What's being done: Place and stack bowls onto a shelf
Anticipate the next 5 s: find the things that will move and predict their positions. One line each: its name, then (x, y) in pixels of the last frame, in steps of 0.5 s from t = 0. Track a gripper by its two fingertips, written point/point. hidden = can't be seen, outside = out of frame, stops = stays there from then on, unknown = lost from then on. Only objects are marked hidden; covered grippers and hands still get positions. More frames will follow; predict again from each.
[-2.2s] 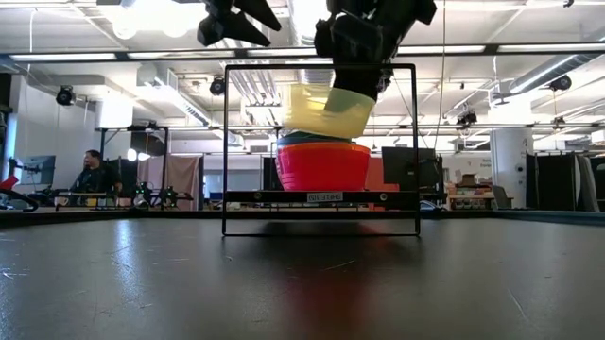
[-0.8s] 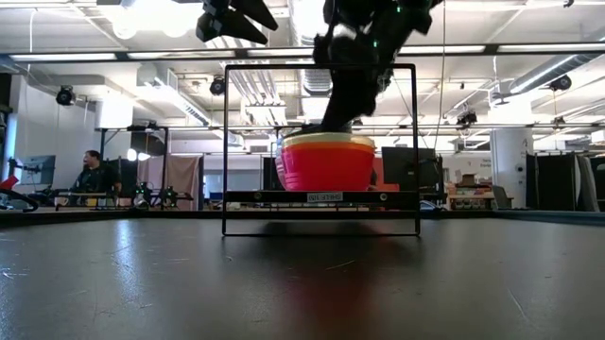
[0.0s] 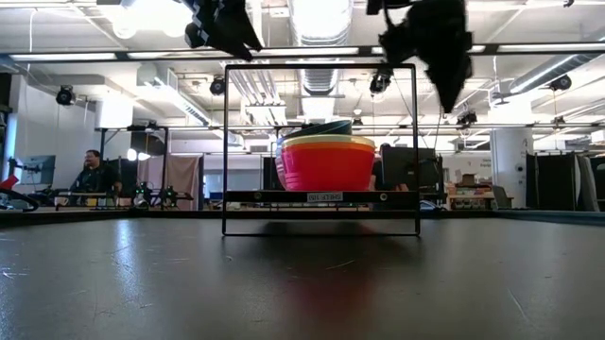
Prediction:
lime green bowl: hidden hidden hidden hidden hidden hidden hidden (573, 9) (383, 2) (346, 30) (344, 5)
left gripper: (262, 49)/(251, 59) (262, 32)/(252, 45) (262, 14)/(253, 30) (263, 9)/(255, 26) (264, 8)/(255, 25) (264, 8)/(256, 25) (265, 8)/(257, 24) (265, 8)/(257, 24) (267, 5)/(259, 21) outside outside
right gripper: (445, 112)/(449, 112) outside outside outside outside outside outside (523, 33)/(526, 41) (408, 16)/(409, 22) (364, 39)/(366, 43) (361, 5)/(363, 9)

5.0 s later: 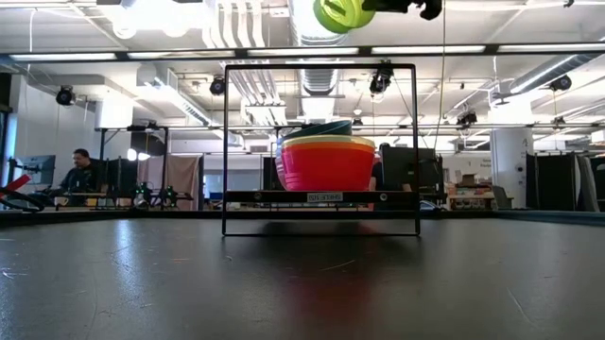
lime green bowl: (344, 5) (339, 12) (335, 19) (336, 38) (338, 51) (343, 70) (337, 93) (326, 113) (325, 140) (326, 145) (325, 148)
left gripper: outside outside (331, 1)/(327, 8) (331, 17)/(328, 25) (328, 30)/(325, 37) (326, 51)/(322, 57) (325, 78)/(320, 83) (320, 102)/(316, 108) (318, 130)/(311, 134) (304, 117)/(298, 123) (279, 87)/(275, 96)
right gripper: (361, 5)/(363, 9) (355, 4)/(358, 16) (350, 4)/(354, 22) (347, 26)/(361, 36) (354, 42)/(369, 53) (383, 42)/(388, 63) (398, 51)/(401, 73) (401, 69)/(404, 89) (401, 69)/(404, 89) (403, 75)/(406, 93) (408, 87)/(411, 102)

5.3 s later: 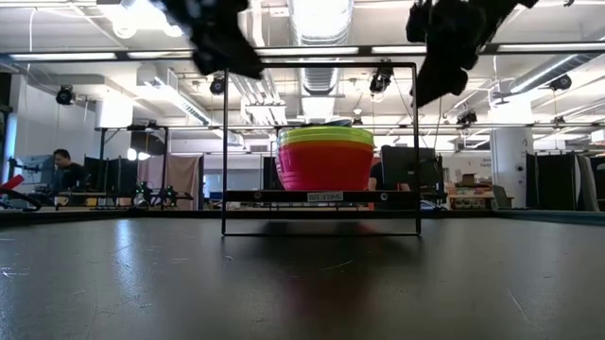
left gripper: (264, 69)/(261, 79) (182, 106)/(180, 120) (163, 130)/(165, 148) (160, 148)/(161, 163) (157, 164)/(157, 175) (159, 147)/(159, 160) (161, 123)/(162, 139) (159, 105)/(161, 122) (157, 86)/(161, 104) (159, 81)/(162, 98) (168, 100)/(164, 112)
right gripper: (411, 94)/(414, 108) (427, 128)/(430, 140) (424, 152)/(427, 161) (421, 161)/(425, 171) (420, 167)/(424, 178) (421, 144)/(423, 157) (426, 116)/(424, 131) (441, 101)/(438, 117) (457, 86)/(452, 103) (461, 87)/(460, 102) (460, 98)/(463, 111)

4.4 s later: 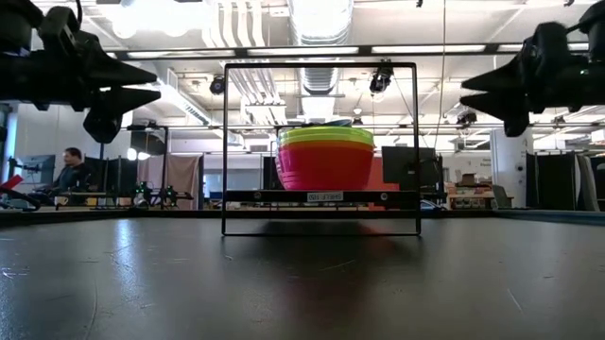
left gripper: (157, 76)/(162, 94) (167, 99)/(164, 111) stops
right gripper: (461, 84)/(459, 100) (460, 97)/(463, 110) stops

